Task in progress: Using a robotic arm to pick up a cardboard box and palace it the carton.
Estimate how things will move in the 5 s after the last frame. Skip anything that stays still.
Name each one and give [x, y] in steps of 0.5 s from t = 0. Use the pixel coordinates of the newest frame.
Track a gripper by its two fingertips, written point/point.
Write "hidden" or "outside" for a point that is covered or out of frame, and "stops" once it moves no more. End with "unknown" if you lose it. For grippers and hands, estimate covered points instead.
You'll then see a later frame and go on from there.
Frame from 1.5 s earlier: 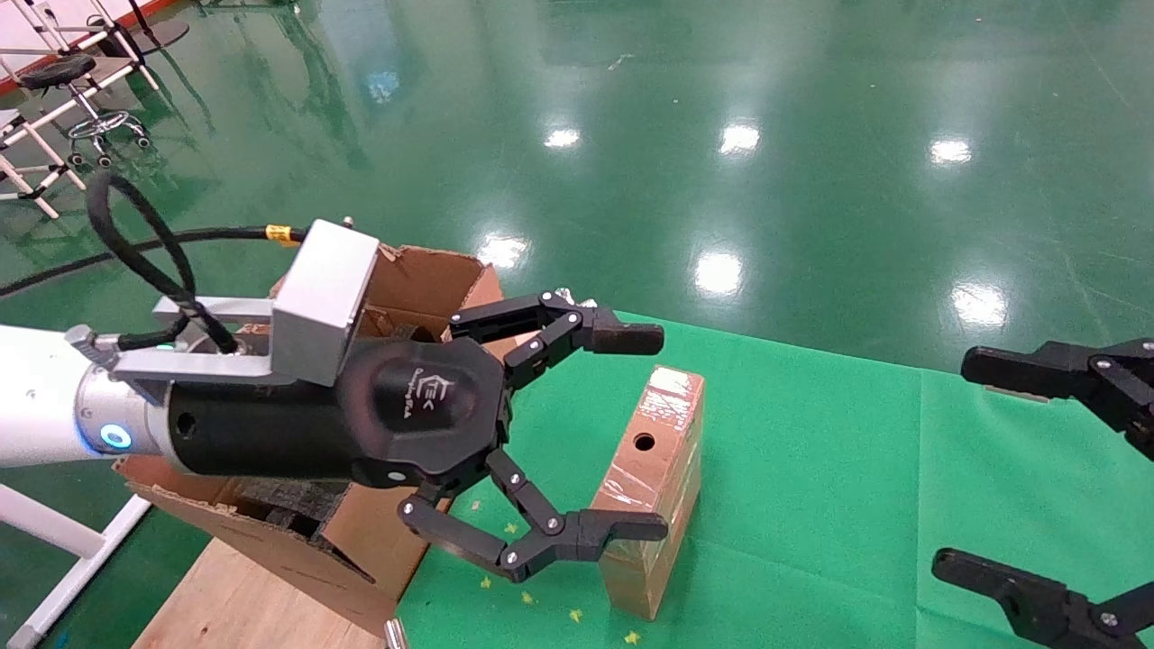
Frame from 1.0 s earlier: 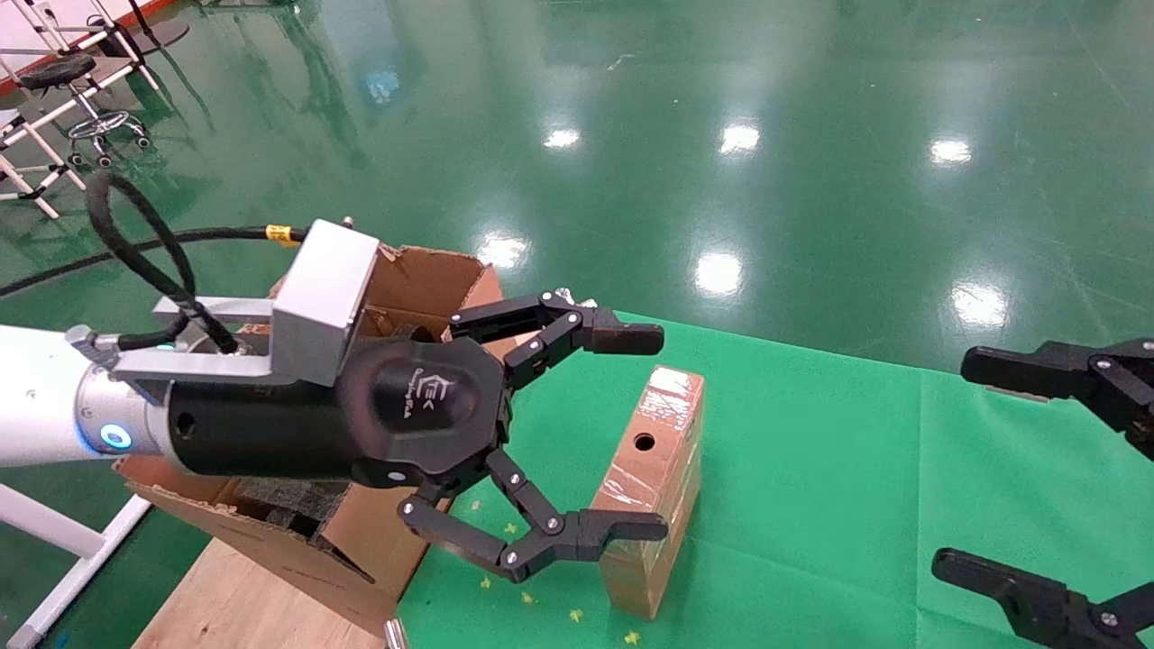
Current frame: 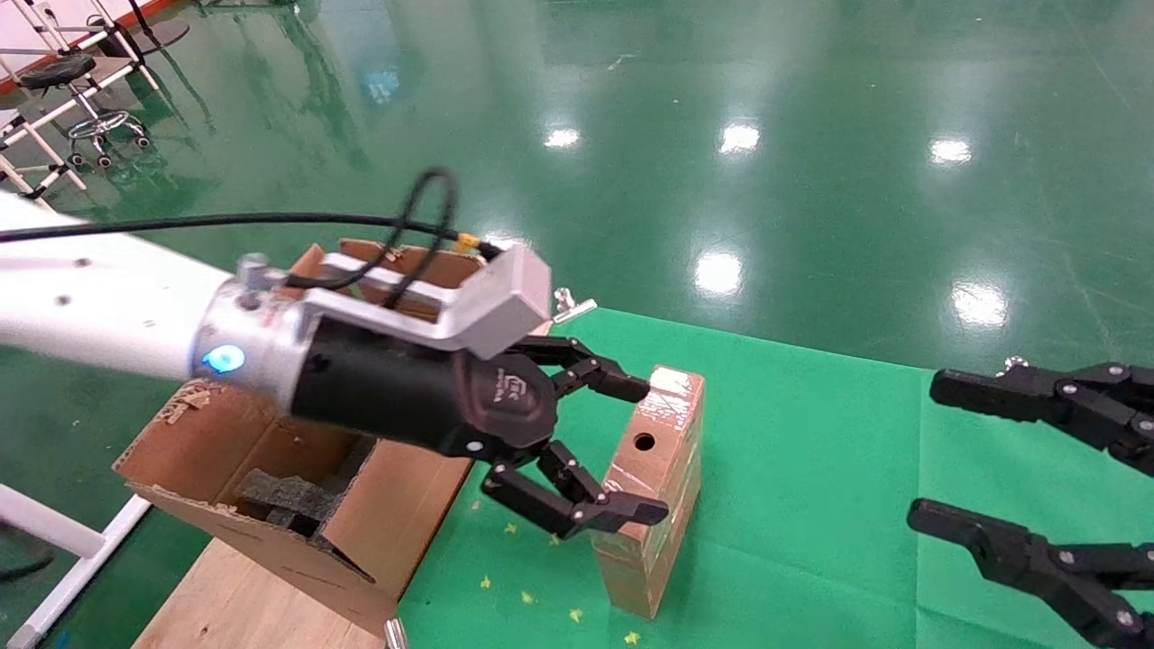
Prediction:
small taped cardboard box: [649, 490] [649, 490] [648, 490] [647, 490] [645, 489] [644, 489] [638, 490] [584, 324] [530, 159] [332, 156] [233, 276]
robot's left gripper: [663, 508]/[654, 404] [666, 499]/[650, 409] [689, 467]/[650, 398] [686, 480]/[636, 420] [689, 496]/[638, 434] [685, 493]/[639, 437] [681, 486]/[649, 448] [644, 370]/[630, 357] [509, 133]/[498, 126] [307, 133]/[295, 127] [229, 237]/[217, 232]
robot's right gripper: [1110, 583]/[1124, 441] [1089, 530]/[1096, 472] [1087, 505]/[1089, 492] [1087, 503]/[1088, 494] [1087, 515]/[1091, 483] [1099, 559]/[1111, 451] [1129, 608]/[1144, 429] [1144, 626]/outside stops

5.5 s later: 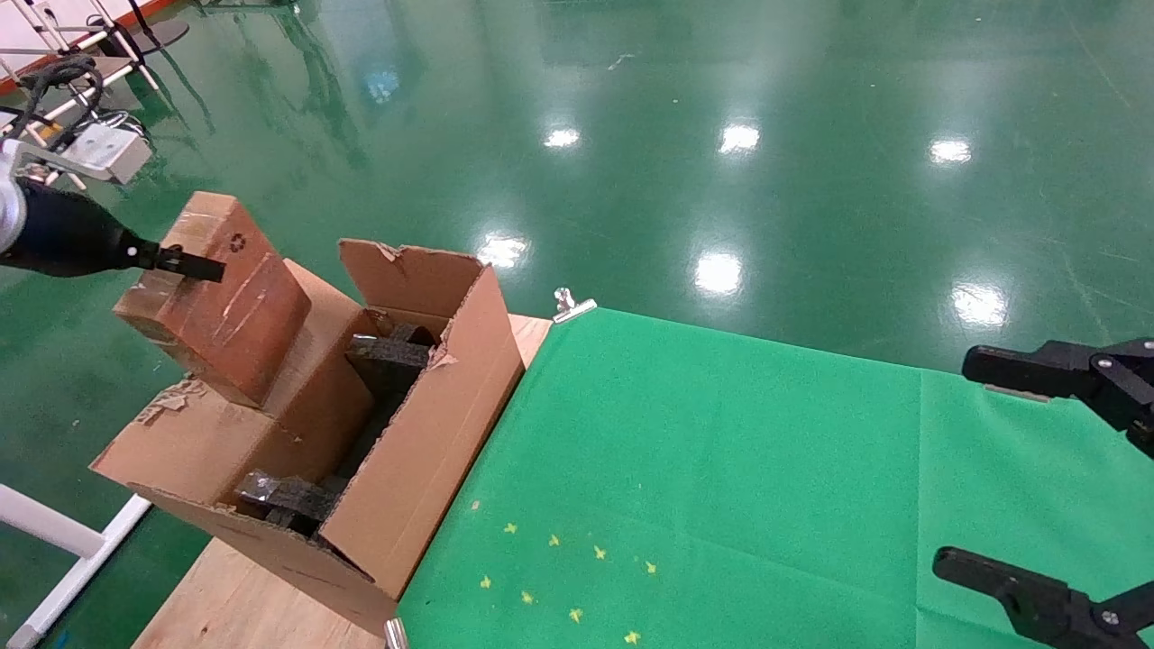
small taped cardboard box: [215, 297] [252, 299] [263, 346] [274, 385] [285, 404] [299, 413] [303, 418] [307, 413] [335, 439] [346, 449] [346, 449]
robot's left gripper: [225, 259]/[213, 255] [252, 274]/[241, 270] [252, 324]/[241, 321] [264, 351]/[253, 348] [280, 376]/[270, 373] [297, 392]/[287, 390] [301, 398]/[291, 396] [304, 392]/[285, 388] [320, 355]/[281, 348] [373, 250]/[327, 254] [407, 202]/[366, 214]

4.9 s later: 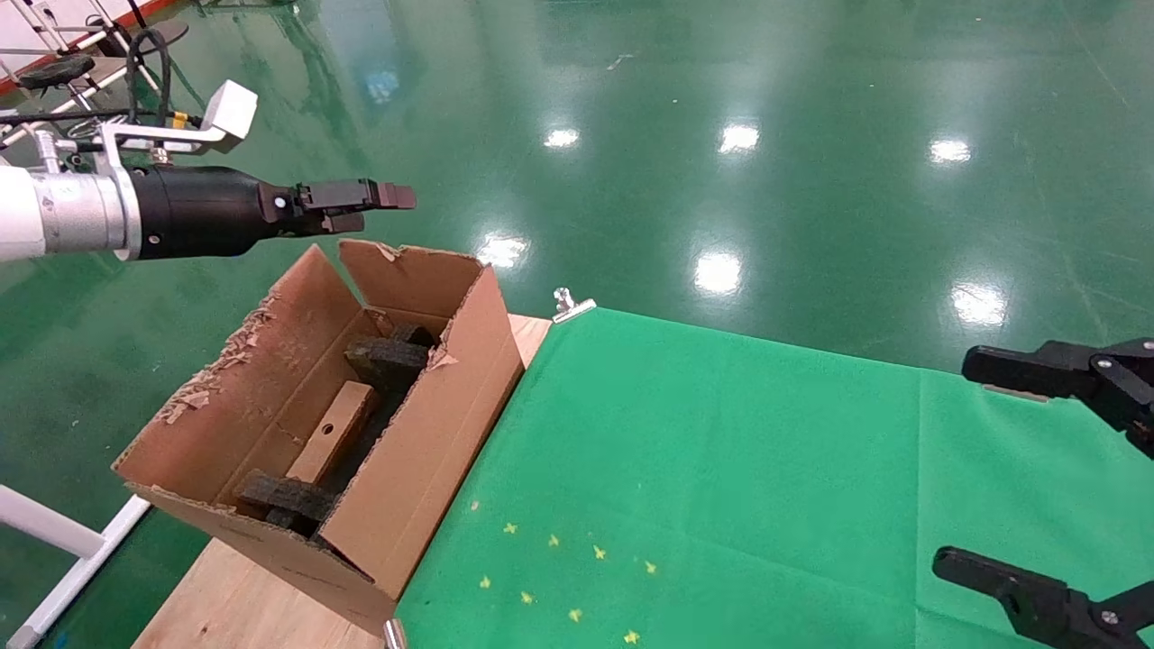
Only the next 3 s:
robot's left gripper: [402, 204]/[362, 216] [447, 208]/[408, 209] [519, 235]/[485, 212] [584, 296]/[558, 237] [639, 420]/[628, 303] [660, 539]/[663, 370] [658, 522]/[659, 361]

